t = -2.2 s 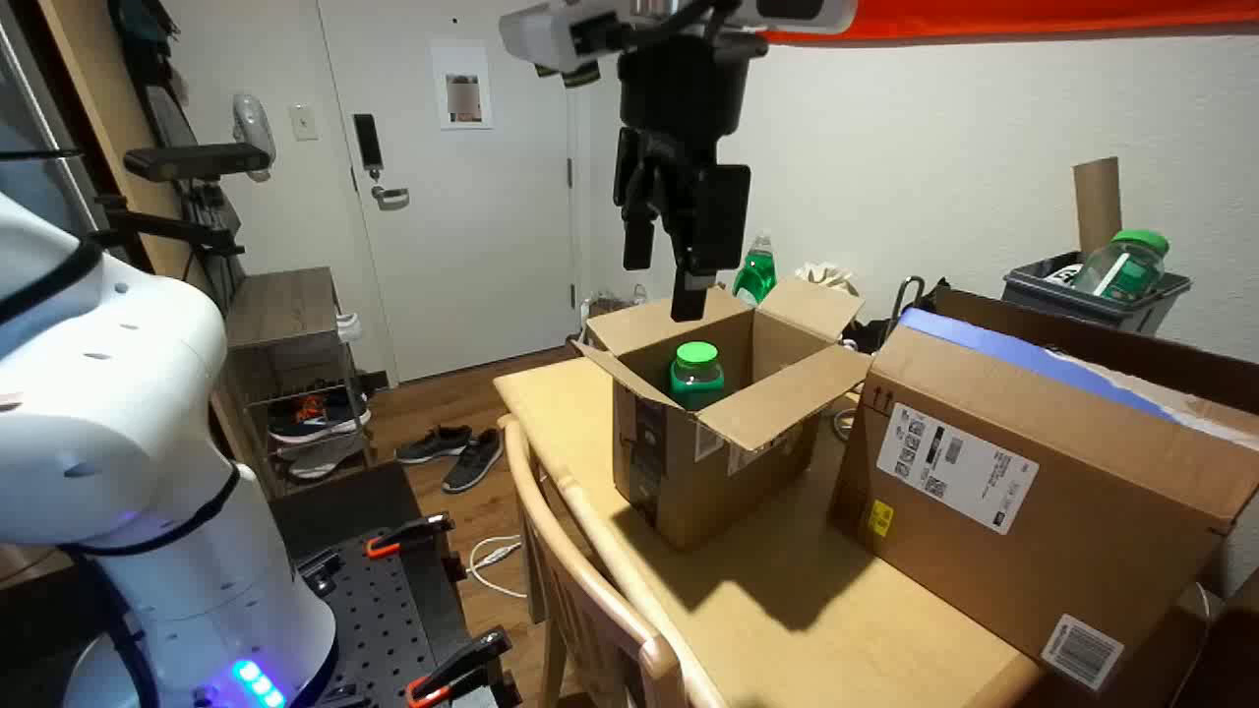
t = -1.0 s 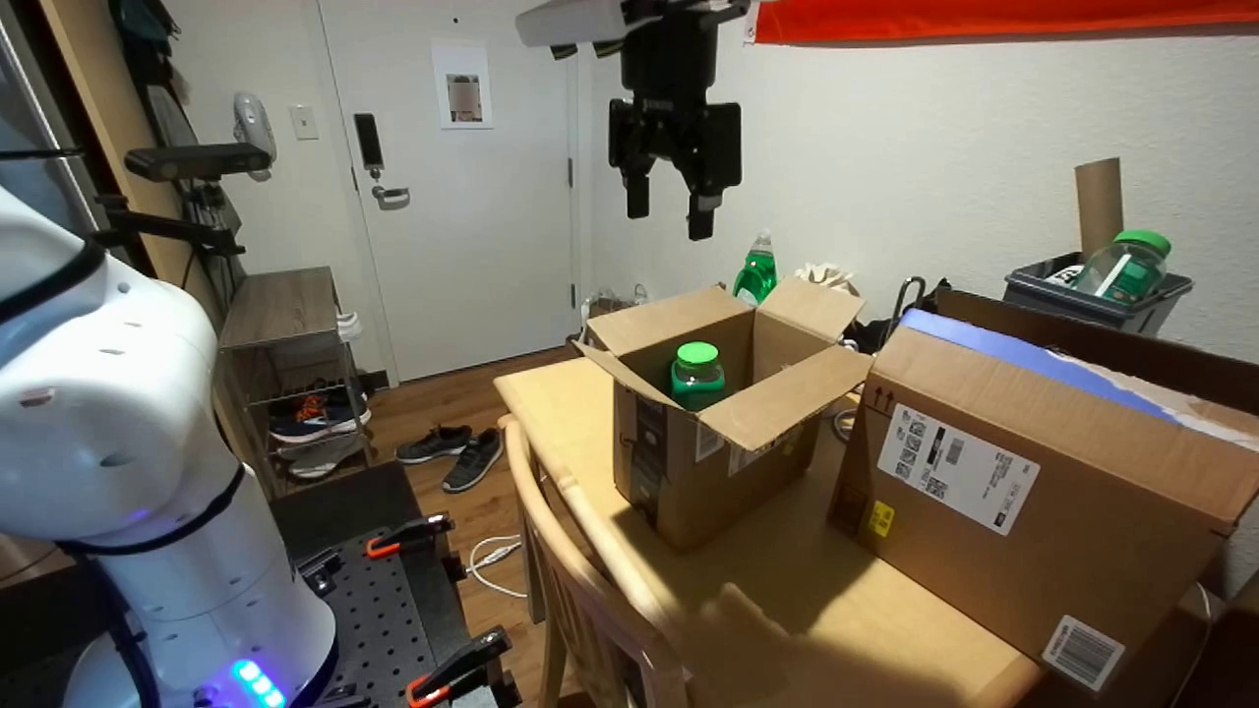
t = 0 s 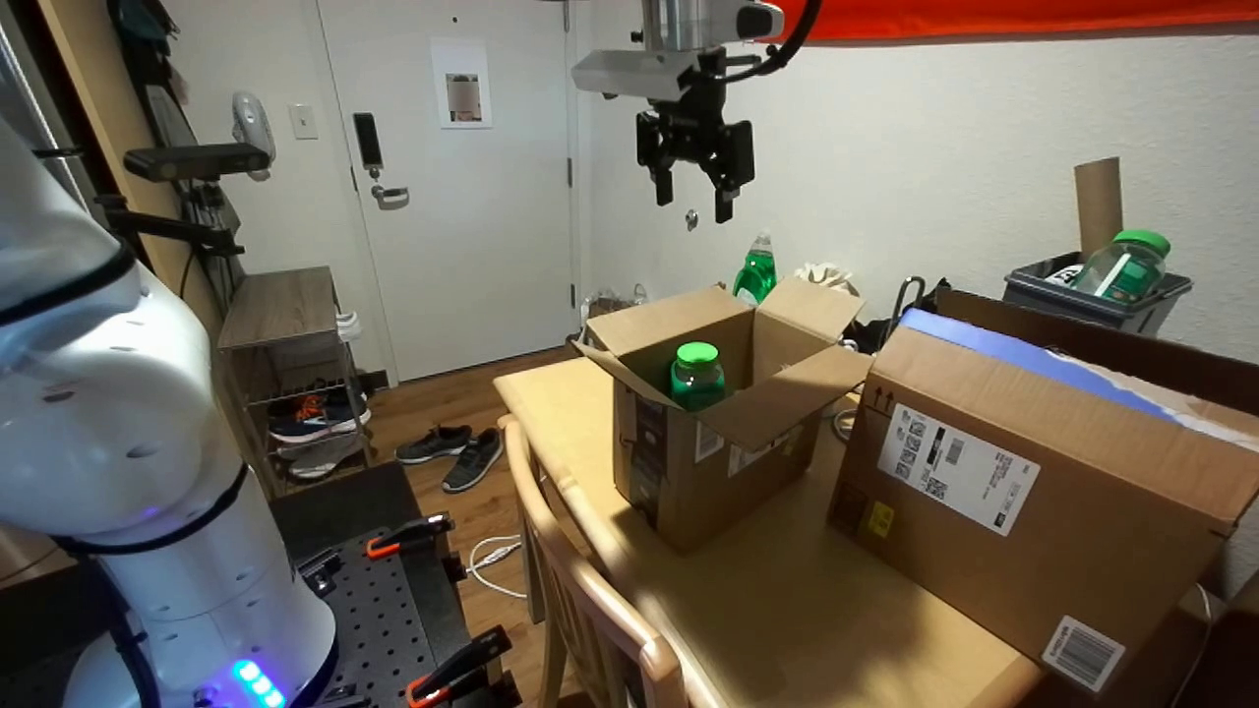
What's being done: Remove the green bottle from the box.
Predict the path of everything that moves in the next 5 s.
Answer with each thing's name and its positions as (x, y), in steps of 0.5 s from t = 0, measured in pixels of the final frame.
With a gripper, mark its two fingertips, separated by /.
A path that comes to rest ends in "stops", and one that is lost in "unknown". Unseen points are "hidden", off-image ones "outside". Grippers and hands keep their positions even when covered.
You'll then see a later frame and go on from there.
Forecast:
gripper: (724, 219)/(669, 204) (707, 231)/(654, 215) (705, 276)/(659, 256) (704, 296)/(666, 273) (698, 328)/(666, 301) (705, 355)/(678, 327) (712, 365)/(687, 336) (715, 379)/(692, 348) (717, 366)/(698, 342) (712, 369)/(690, 344) (698, 361)/(674, 338)

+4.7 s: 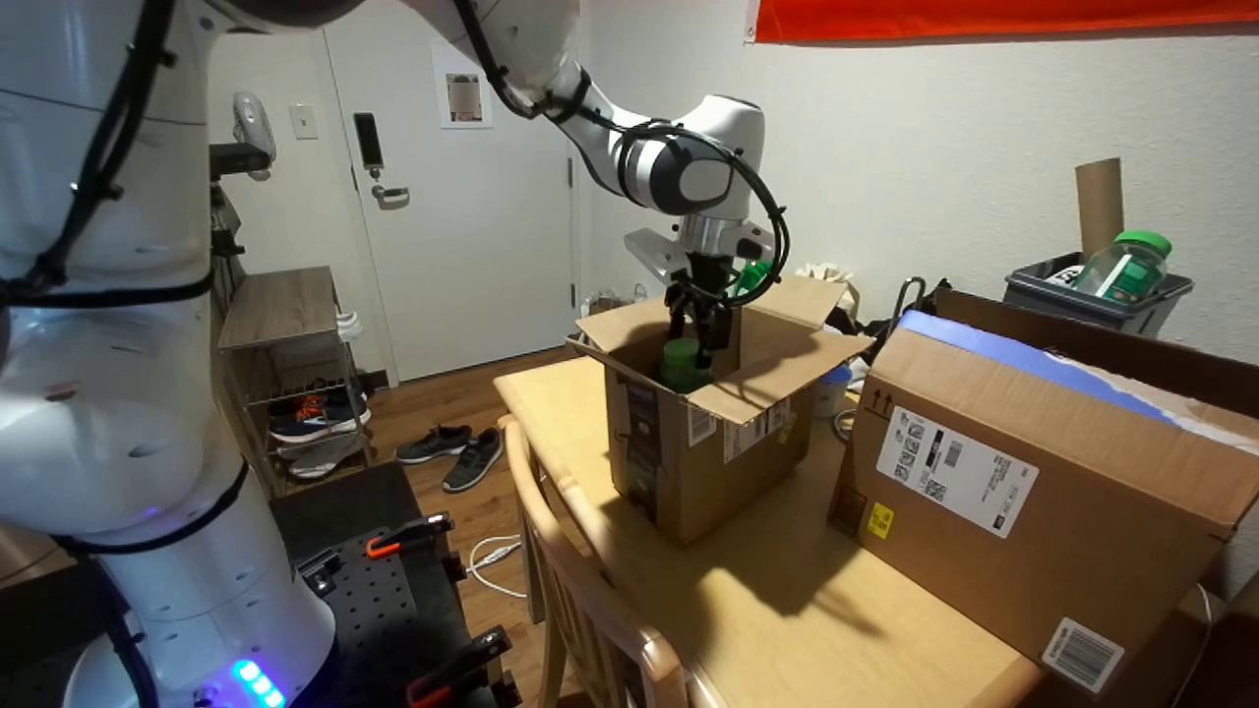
green plastic bottle: (685, 399) (684, 399) (683, 403) (679, 405) (679, 405) (671, 354) (673, 289) (659, 237) (635, 221) (619, 211) (613, 207)
gripper: (703, 367)/(677, 339) (697, 359)/(678, 342) (693, 369)/(669, 345) (686, 379)/(665, 359) (684, 378)/(665, 360) (681, 323)/(655, 308) (694, 233)/(661, 226) (662, 185)/(628, 183) (627, 161)/(591, 164) stops

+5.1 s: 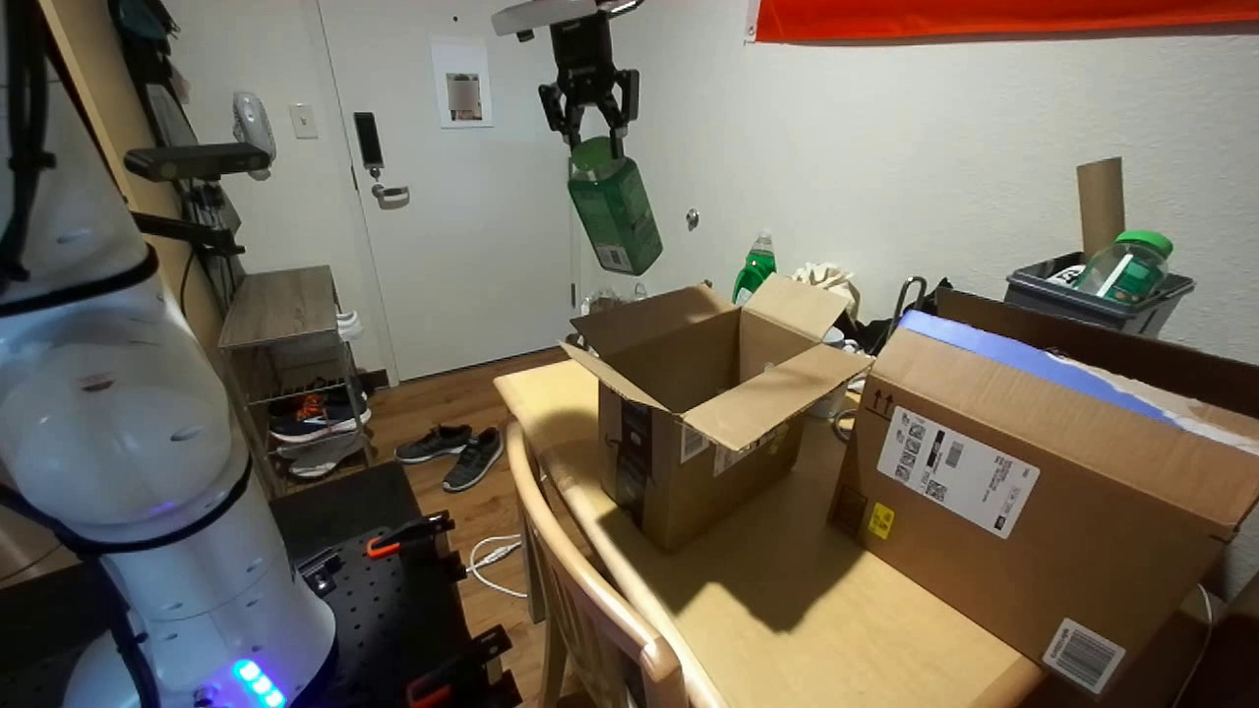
green plastic bottle: (612, 207) (604, 201) (602, 232) (615, 251) (634, 267) (636, 288) (627, 312) (612, 333) (602, 350) (600, 365) (600, 368)
gripper: (618, 159)/(582, 163) (608, 153)/(573, 158) (613, 185)/(579, 187) (625, 209)/(591, 209) (647, 227)/(615, 230) (648, 250)/(617, 253) (644, 276)/(613, 276) (625, 300)/(596, 296) (623, 315)/(593, 310) (618, 328)/(589, 322) (618, 332)/(589, 326)

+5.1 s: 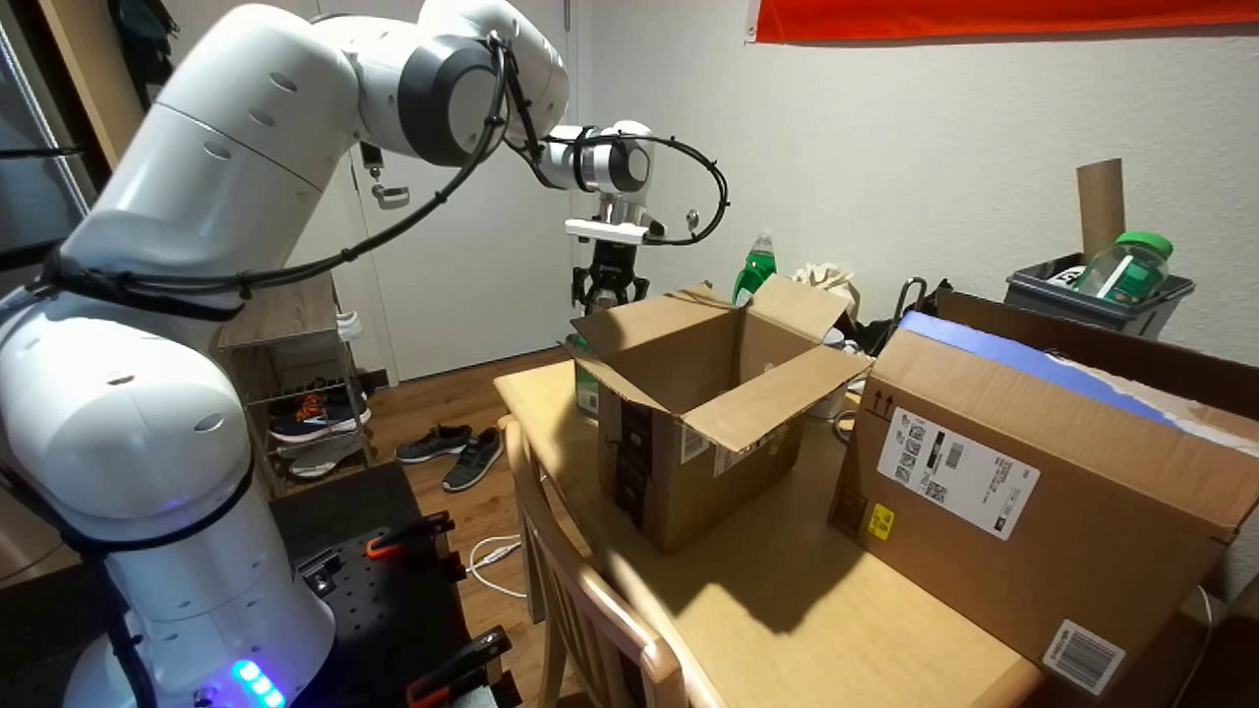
gripper: (618, 332)/(589, 326) (620, 332)/(588, 325) (629, 327)/(586, 318) (637, 289)/(593, 283) (640, 245)/(593, 241) (647, 228)/(597, 226) (649, 233)/(597, 232) (645, 231)/(595, 228) (641, 237)/(595, 224) (623, 257)/(582, 241) (598, 285)/(563, 265)

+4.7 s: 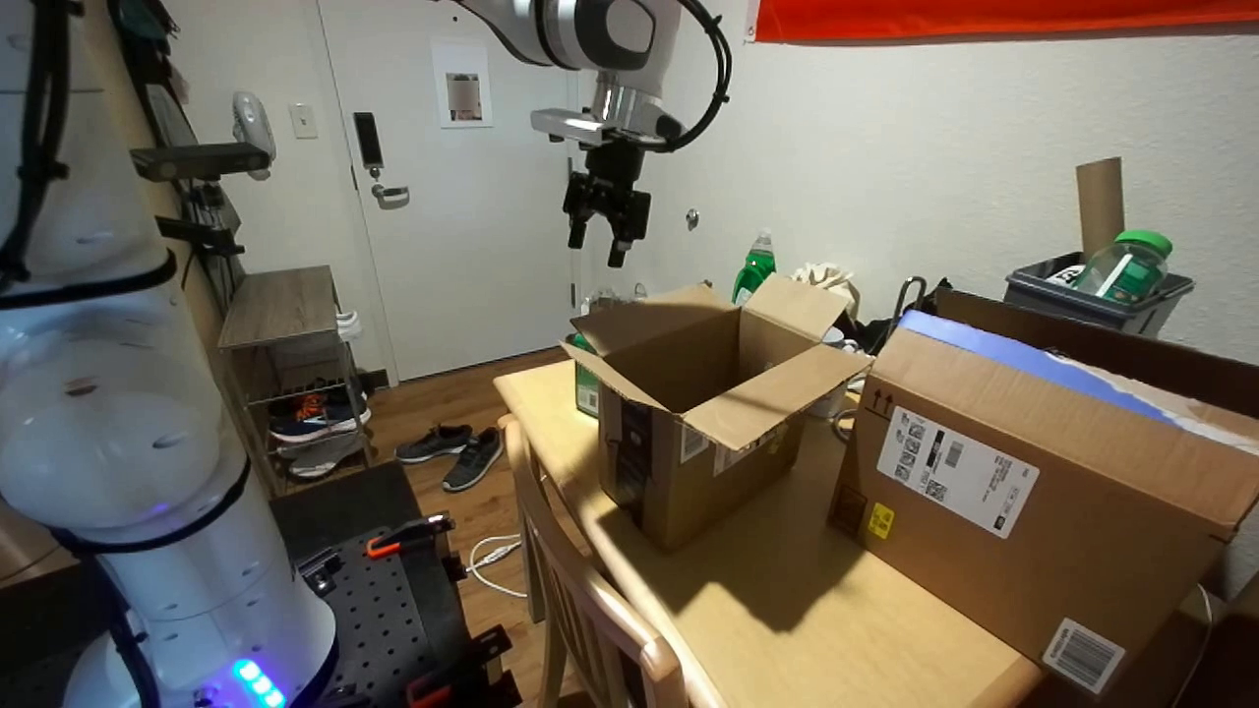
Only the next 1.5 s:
gripper: (615, 266)/(577, 249) (588, 302)/(553, 280) stops

